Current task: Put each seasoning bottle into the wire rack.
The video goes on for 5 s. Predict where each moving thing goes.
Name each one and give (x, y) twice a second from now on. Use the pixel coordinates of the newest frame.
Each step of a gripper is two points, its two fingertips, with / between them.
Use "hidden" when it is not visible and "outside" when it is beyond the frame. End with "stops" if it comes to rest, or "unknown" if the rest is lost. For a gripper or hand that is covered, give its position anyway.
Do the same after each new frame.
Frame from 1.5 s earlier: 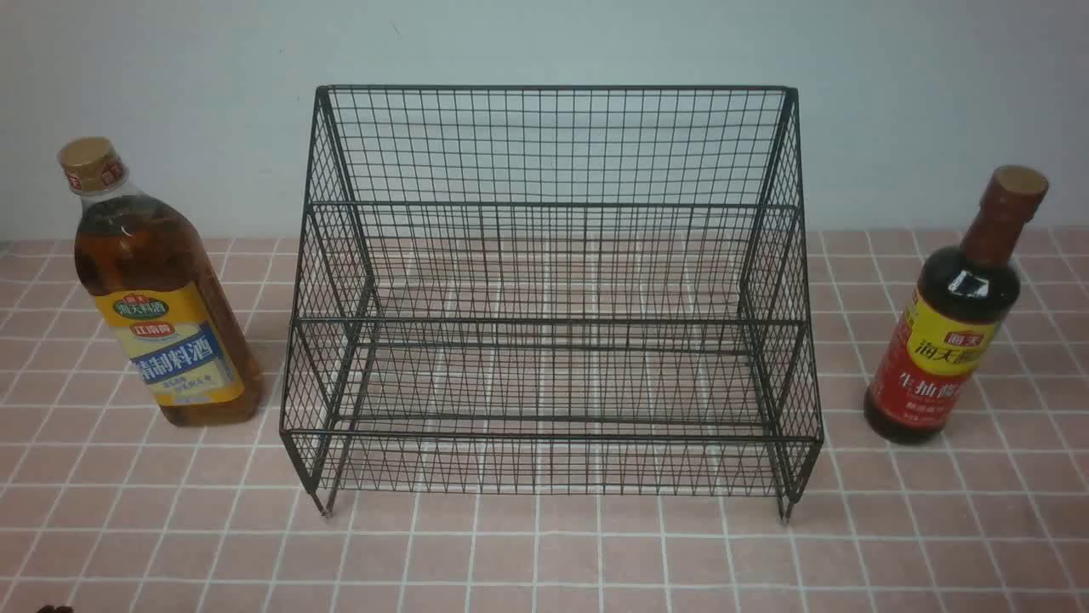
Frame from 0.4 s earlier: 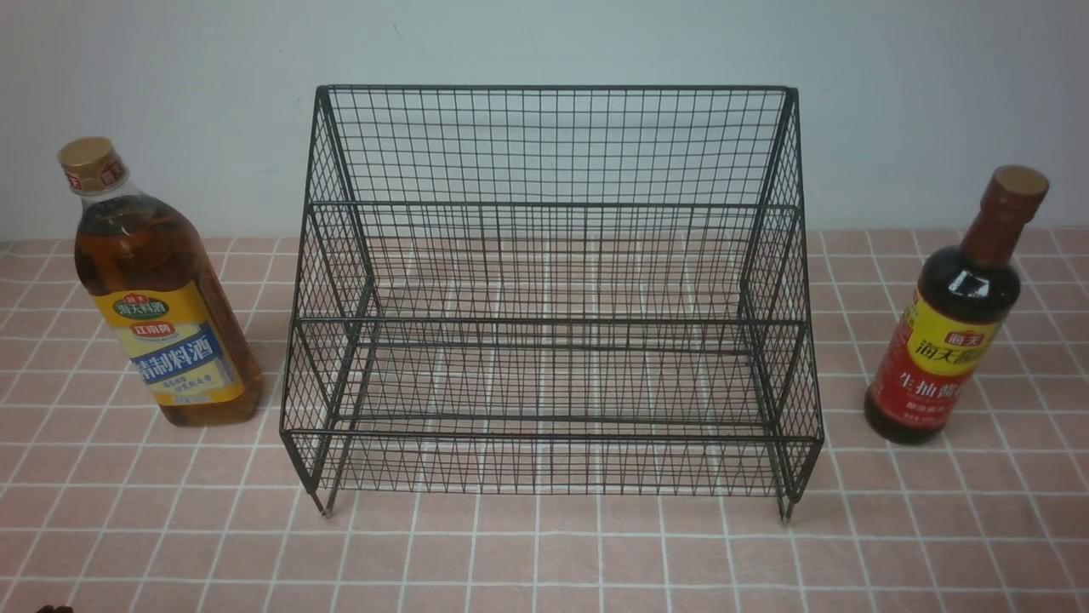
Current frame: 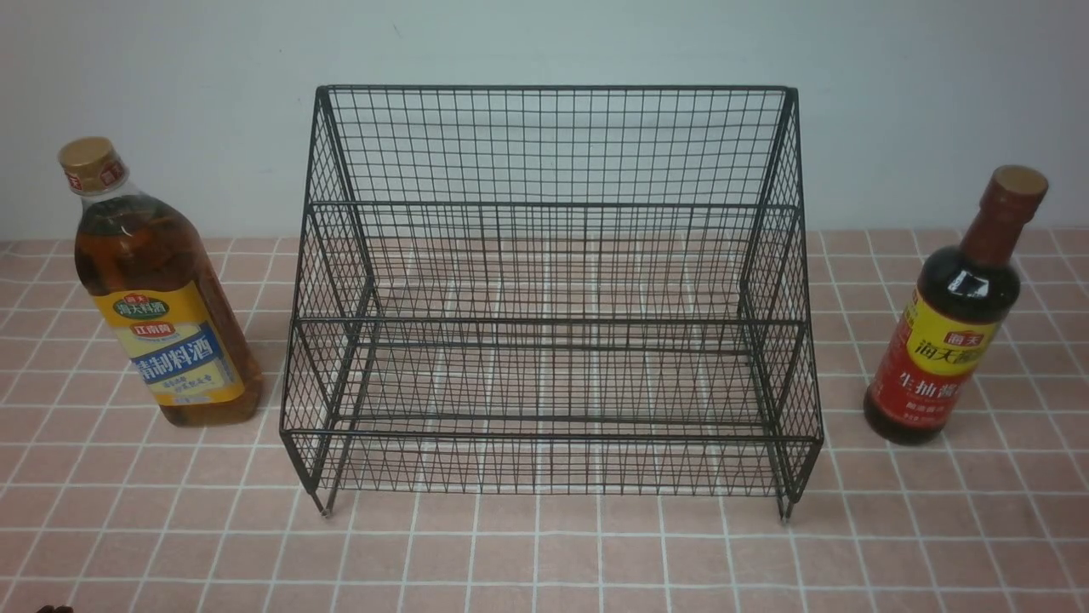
dark soy sauce bottle: (953, 317) (953, 317) (953, 317) (953, 296) (956, 194) (927, 76) (774, 125) (748, 204) (736, 260) (710, 276) (701, 276)
right gripper: outside outside outside (984, 198)/(1000, 116) (986, 95)/(1013, 52) outside (728, 37)/(745, 0) (717, 119)/(721, 64) (706, 172)/(709, 120) (689, 172)/(687, 123) outside

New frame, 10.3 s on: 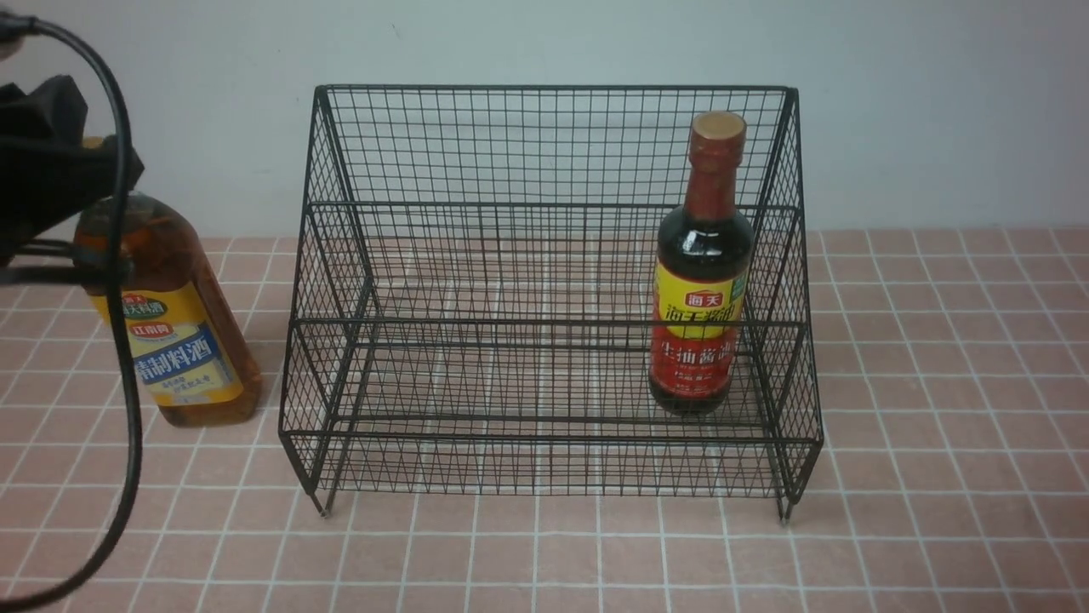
amber cooking wine bottle: (162, 295) (162, 295) (162, 295) (125, 209) (87, 123) (93, 52) (269, 39) (393, 31) (369, 78) (410, 123) (425, 169)
left gripper: (140, 162)/(73, 87) (129, 119)/(83, 73) (175, 177)/(133, 146) outside outside outside outside outside outside (420, 7)/(378, 0) (454, 20)/(396, 4)

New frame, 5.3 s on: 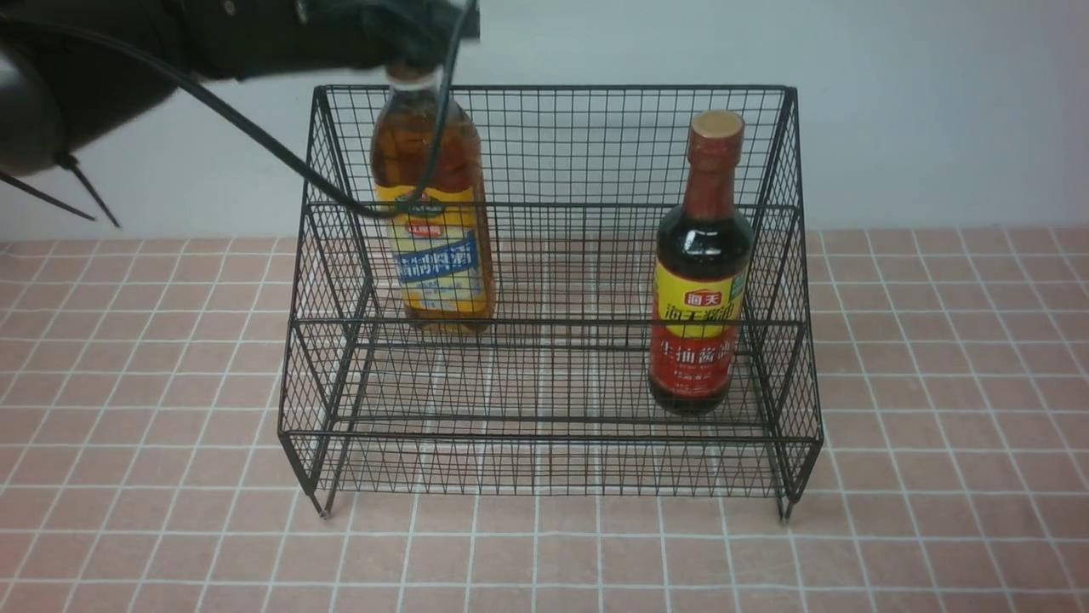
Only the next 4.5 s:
left gripper: (471, 27)/(405, 7) outside (129, 262)/(150, 160) (110, 320)/(117, 239) (73, 428)/(57, 386) outside outside outside outside outside

